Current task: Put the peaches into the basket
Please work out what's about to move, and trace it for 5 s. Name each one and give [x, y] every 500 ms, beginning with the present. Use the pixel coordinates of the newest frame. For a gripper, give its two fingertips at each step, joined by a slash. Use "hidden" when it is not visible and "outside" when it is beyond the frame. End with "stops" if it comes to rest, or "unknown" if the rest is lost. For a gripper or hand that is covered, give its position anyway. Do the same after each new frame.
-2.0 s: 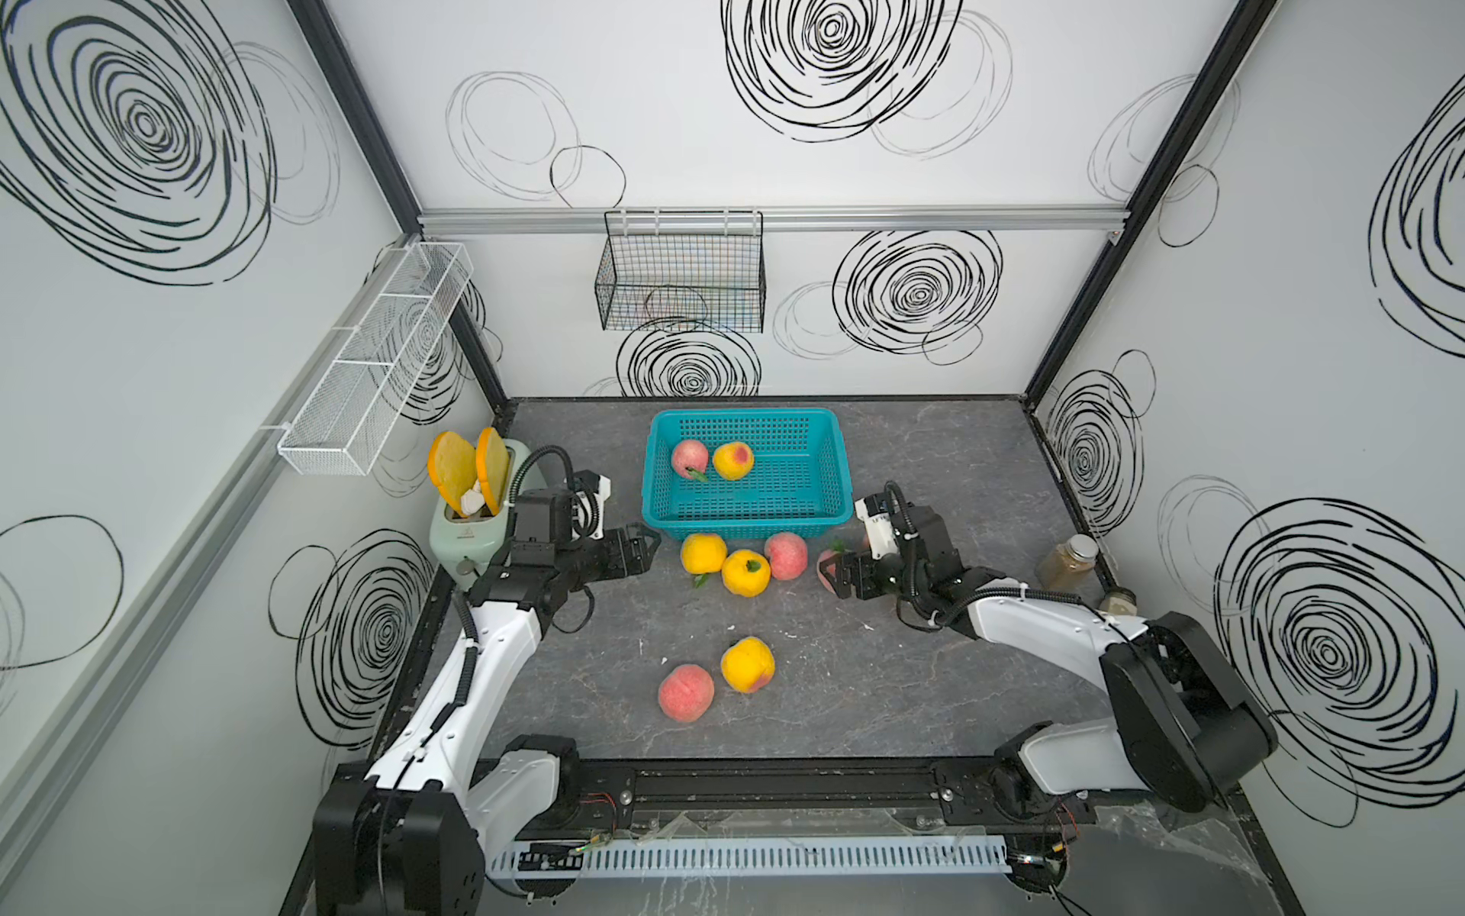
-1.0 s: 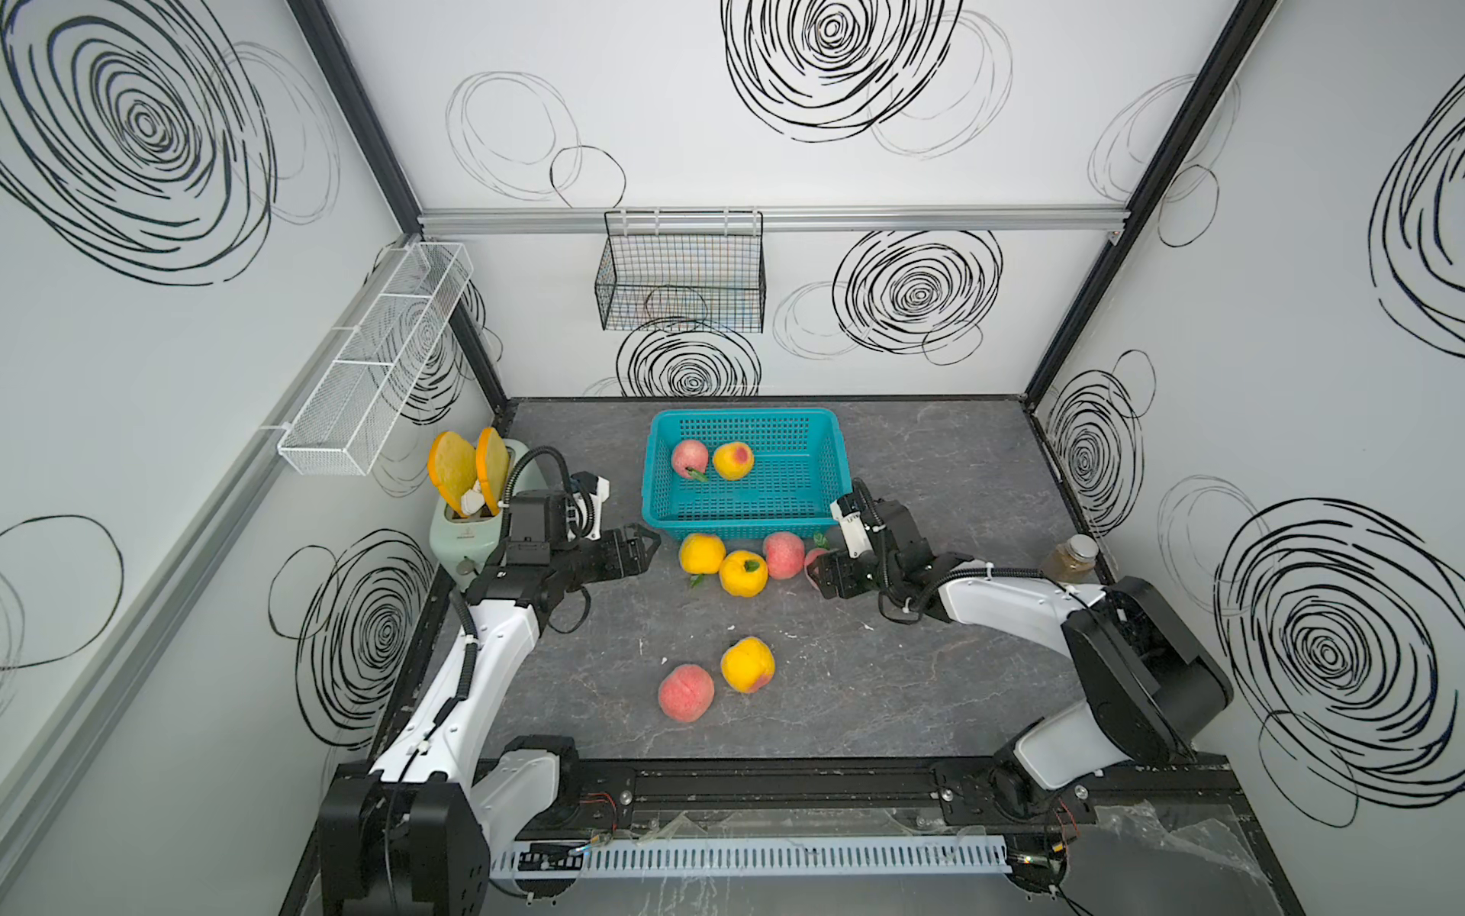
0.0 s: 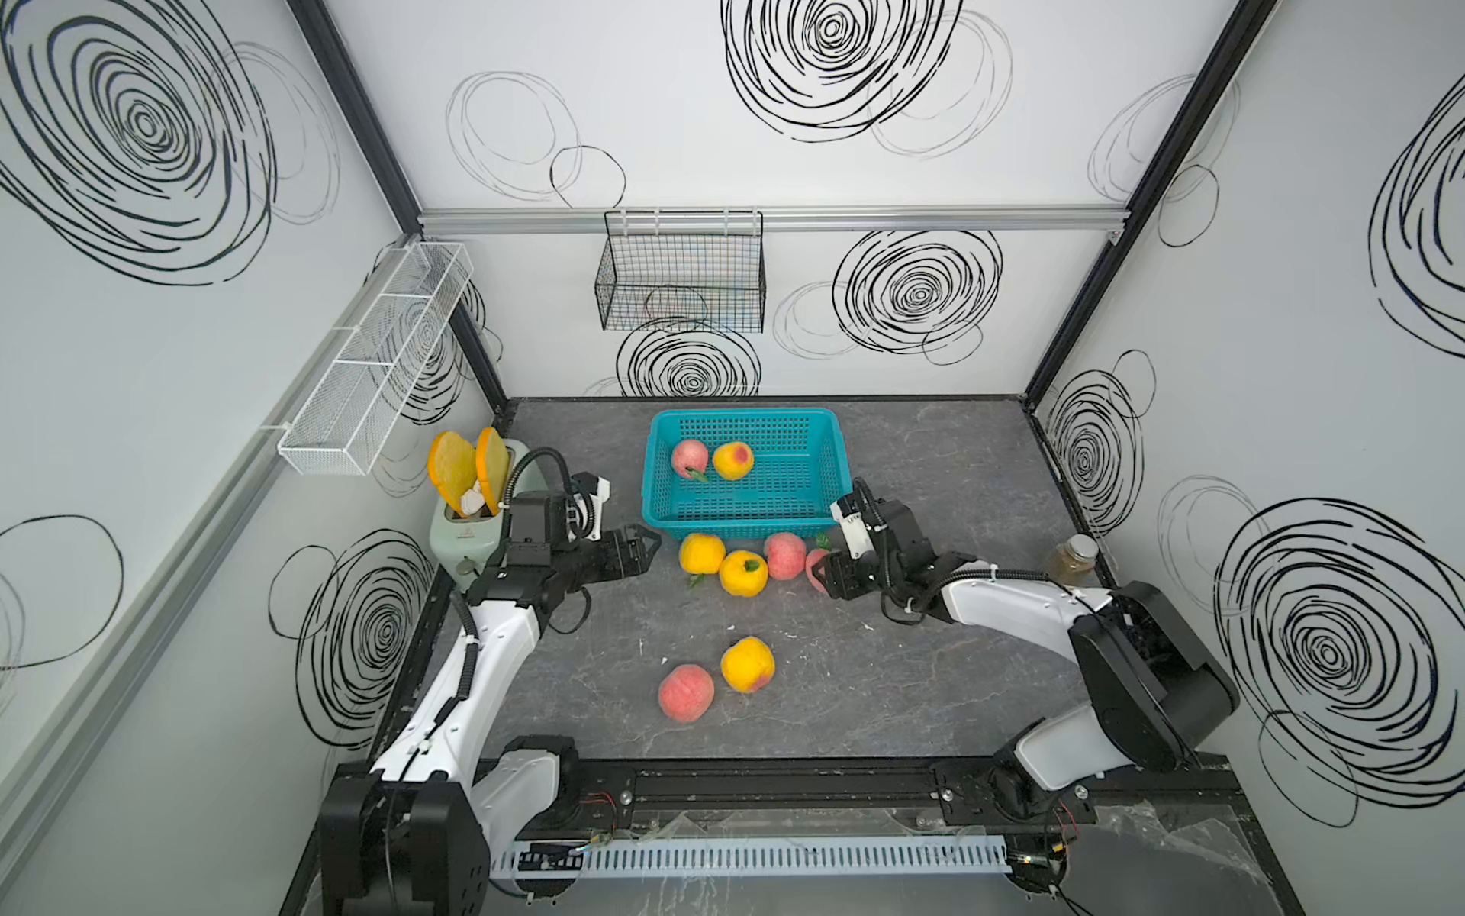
pink peach with leaf: [826, 570] [826, 569] [826, 568] [815, 531] [803, 489] [789, 446] [778, 446] [776, 454] stops
robot's right gripper: [814, 572]/[844, 561] [815, 570]/[844, 559] [815, 569]/[844, 558] [809, 547]/[837, 534] [795, 489]/[824, 478] [780, 438]/[807, 433] [763, 443]/[791, 437] [761, 454]/[790, 448] stops

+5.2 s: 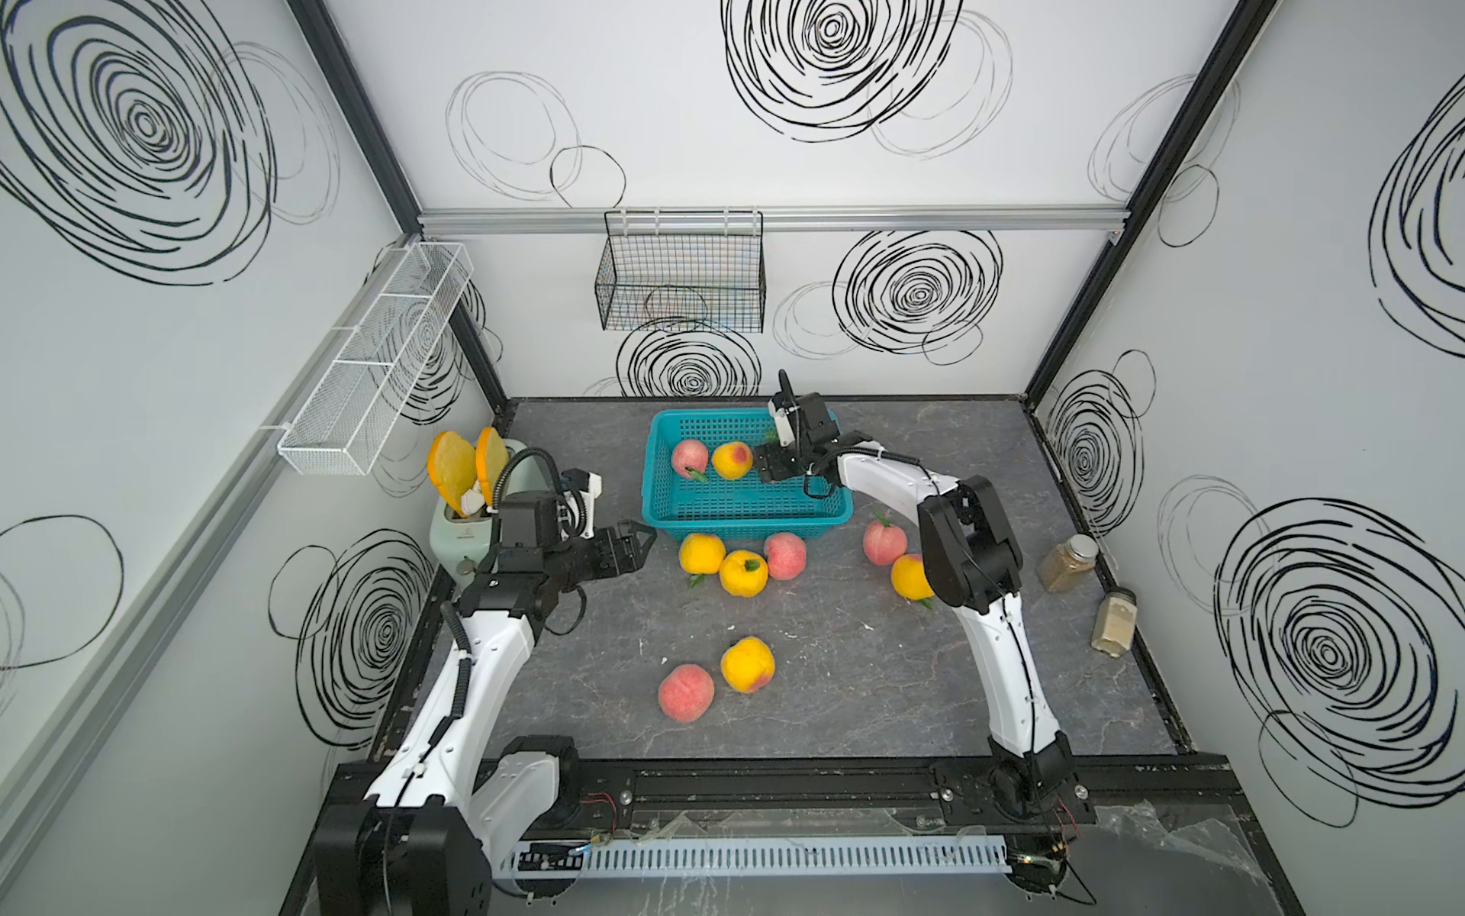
robot's left gripper: [614, 540]/[655, 534] [614, 541]/[655, 534] [614, 541]/[655, 534] [615, 542]/[656, 535] [619, 544]/[660, 537] [628, 550]/[668, 544] [641, 555]/[682, 553] [665, 574]/[710, 578] [679, 612]/[726, 619] [671, 644]/[722, 654] [668, 668]/[721, 680]
robot's right gripper: [756, 462]/[794, 452] [755, 457]/[794, 447] [762, 425]/[804, 414] [793, 454]/[837, 439] [825, 495]/[872, 482] [856, 527]/[904, 521] stops

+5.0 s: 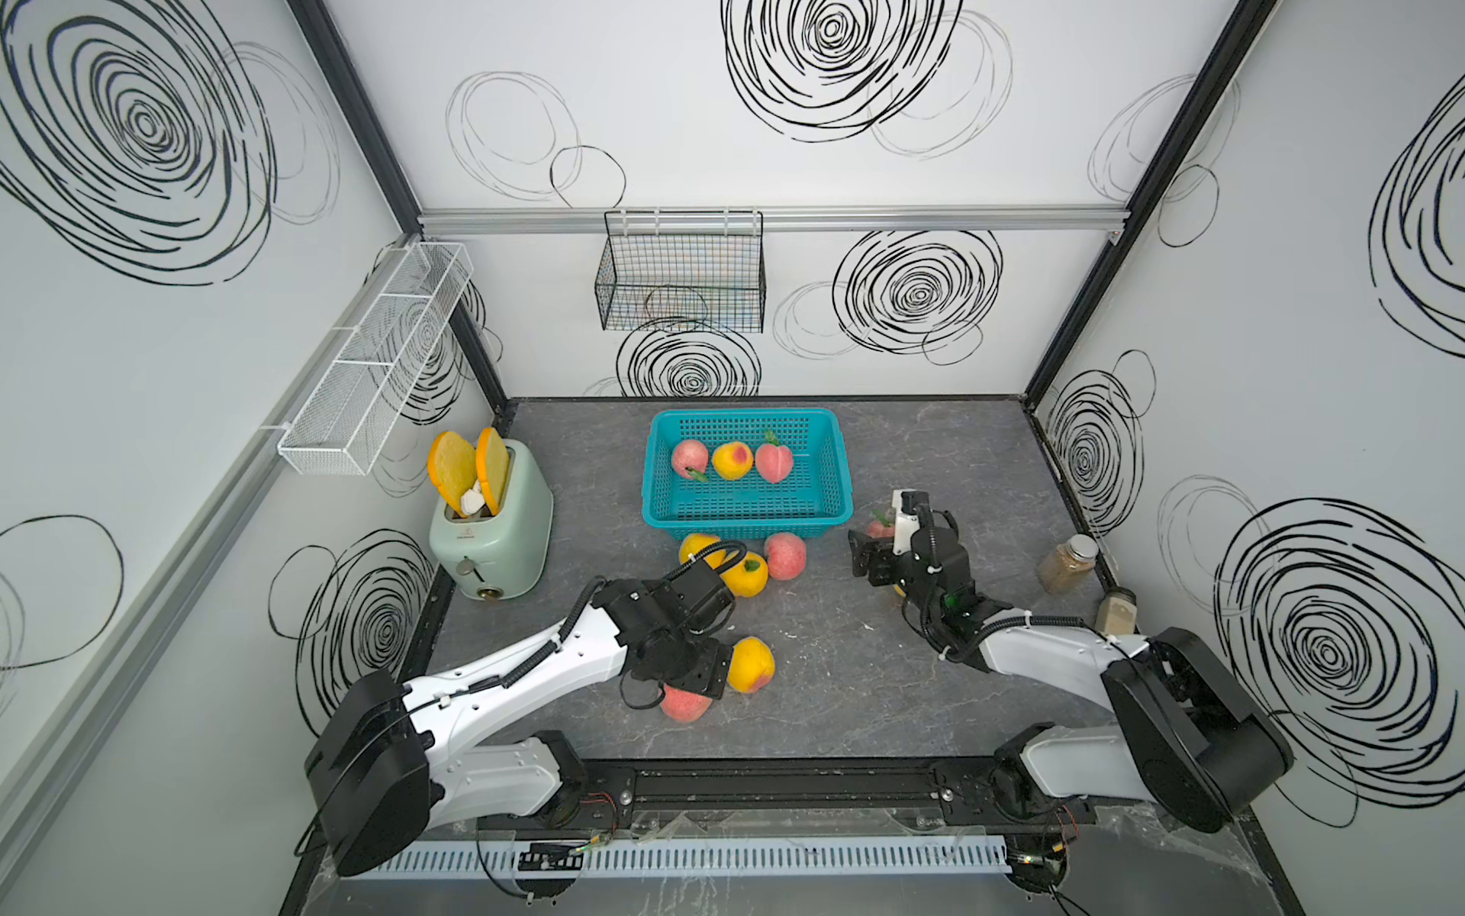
round pink peach: [687, 694] [687, 694] [687, 694] [687, 693] [689, 686] [693, 681] [691, 666] [694, 628] [710, 584] [748, 540] [760, 518]
robot's left gripper: [668, 668]/[721, 680] [654, 688]/[708, 701] [656, 693]/[706, 705] [663, 692]/[708, 703] [667, 691]/[710, 700] [667, 688]/[710, 697] [665, 676]/[708, 684] [661, 639]/[705, 642] [677, 595]/[719, 595] [723, 551]/[762, 553] [734, 530]/[773, 532]

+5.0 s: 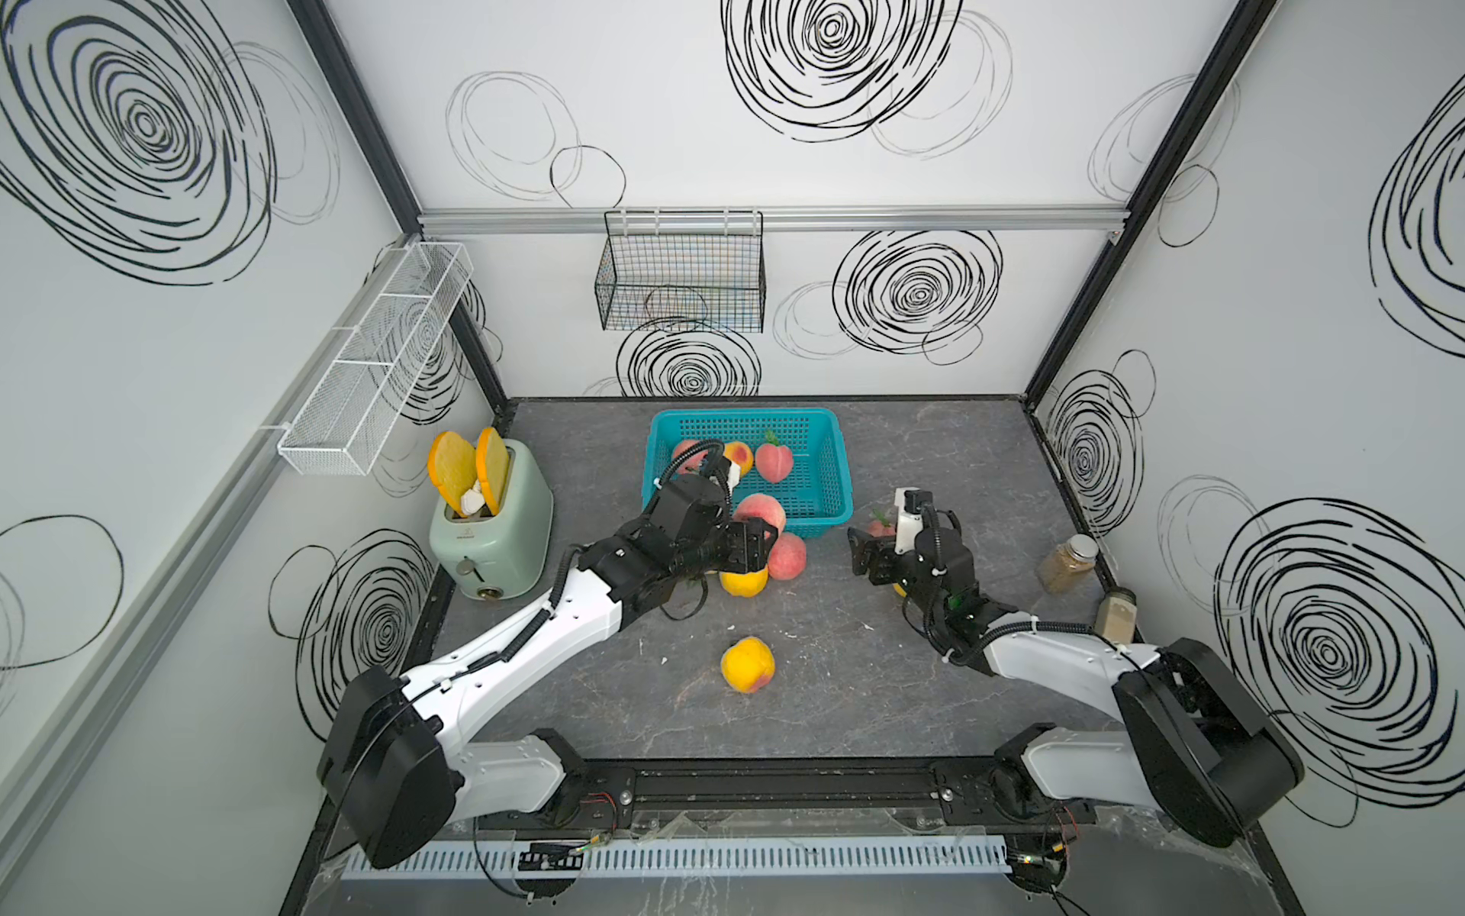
round pink peach: [760, 518] [778, 492] [797, 462] [806, 451] [812, 444] [810, 449] [809, 464] [808, 473] stops
robot's left gripper: [734, 530]/[773, 532] [755, 504]/[793, 507] [775, 475]/[811, 475] [798, 453]/[833, 453] [797, 454]/[830, 451] [791, 457]/[825, 454] [790, 475]/[829, 473] [788, 473]/[833, 471] [789, 473]/[835, 470] stops

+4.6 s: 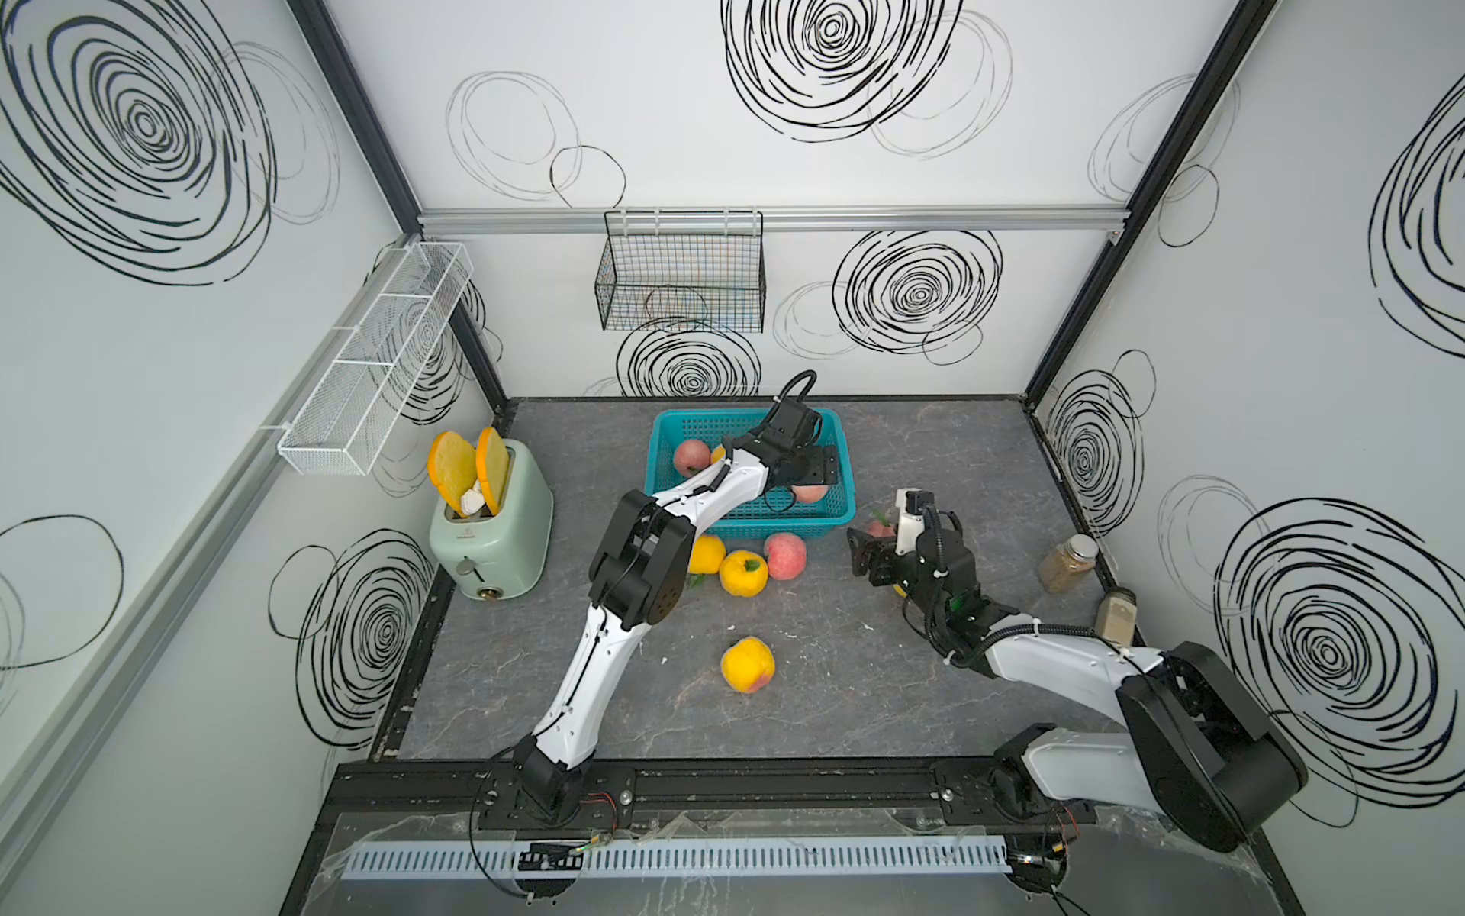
robot's left gripper: [792, 470]/[838, 468] [796, 463]/[842, 462] [797, 458]/[845, 459] [797, 450]/[846, 452] [800, 447]/[850, 451] [794, 450]/[845, 454] [778, 471]/[829, 476] [730, 493]/[783, 498] [674, 502]/[726, 502] [629, 520]/[677, 513] [626, 529]/[671, 520]
robot's right gripper: [849, 532]/[894, 528] [849, 532]/[894, 528] [849, 532]/[894, 528] [848, 532]/[893, 528] [847, 533]/[893, 529] [847, 533]/[892, 529] [844, 534]/[889, 530] [848, 537]/[894, 533] [895, 538]/[941, 543] [915, 556]/[960, 568] [905, 570]/[949, 581]

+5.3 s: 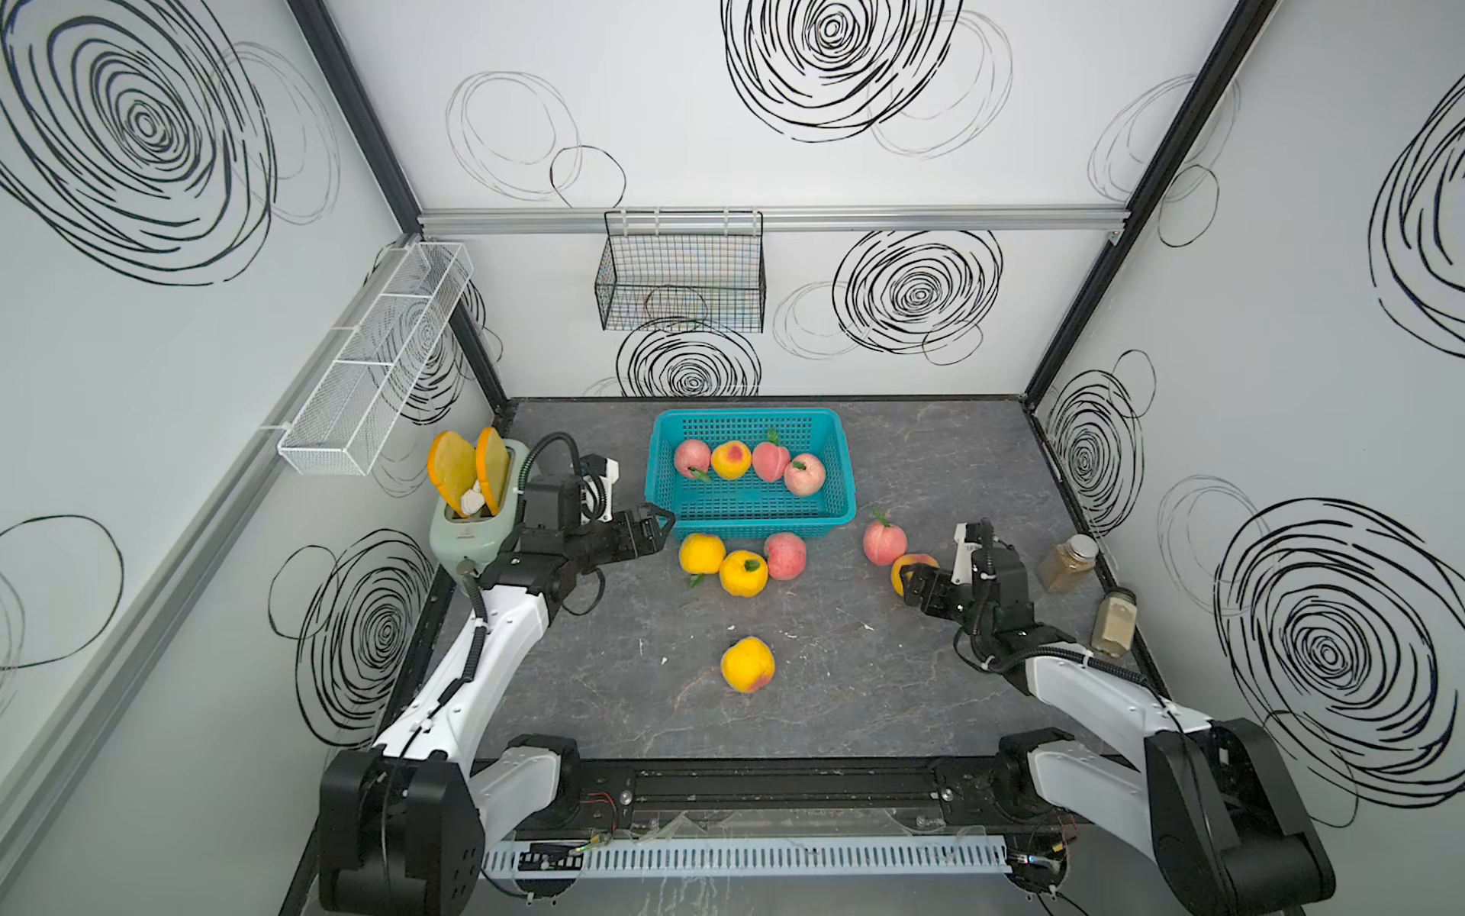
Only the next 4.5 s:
yellow peach: [916, 577] [914, 577] [912, 575] [911, 567] [913, 556] [913, 552] [915, 545] [877, 508] [827, 483] [808, 485]
robot's right gripper: [901, 571]/[945, 582] [899, 572]/[939, 581] [900, 571]/[933, 579] [900, 566]/[931, 574] [902, 553]/[933, 559] [902, 551]/[933, 558] [904, 545]/[935, 551] [871, 507]/[903, 505] [815, 480]/[846, 473] [792, 488]/[822, 480]

